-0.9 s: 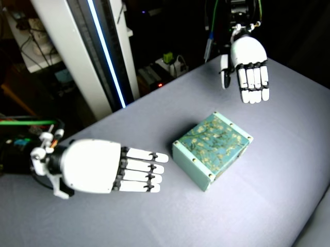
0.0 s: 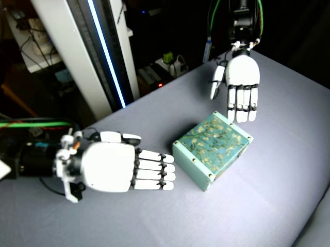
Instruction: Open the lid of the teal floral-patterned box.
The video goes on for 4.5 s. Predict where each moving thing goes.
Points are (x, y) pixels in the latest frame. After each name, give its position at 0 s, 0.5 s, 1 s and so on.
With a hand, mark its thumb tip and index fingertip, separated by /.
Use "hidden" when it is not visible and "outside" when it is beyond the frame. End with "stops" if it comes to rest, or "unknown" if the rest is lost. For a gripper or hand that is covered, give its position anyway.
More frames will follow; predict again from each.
teal floral-patterned box: (212, 150) (212, 150) (213, 151) (217, 152) (221, 152) (225, 154) (228, 155) (231, 156) stops
left robot hand: (140, 139)/(173, 159) (145, 138)/(178, 155) (146, 137)/(179, 157) (151, 136)/(185, 156) (155, 134)/(191, 156) (168, 134)/(208, 165) (179, 138)/(220, 171) (183, 140)/(226, 175) (176, 137)/(219, 169) (152, 117)/(196, 146)
right robot hand: (212, 99)/(231, 121) (203, 101)/(223, 122) (209, 102)/(227, 123) (211, 100)/(234, 122) (212, 99)/(241, 120) (217, 100)/(255, 120) (228, 107)/(272, 125) (236, 108)/(278, 125) (241, 96)/(285, 108) (237, 71)/(282, 73)

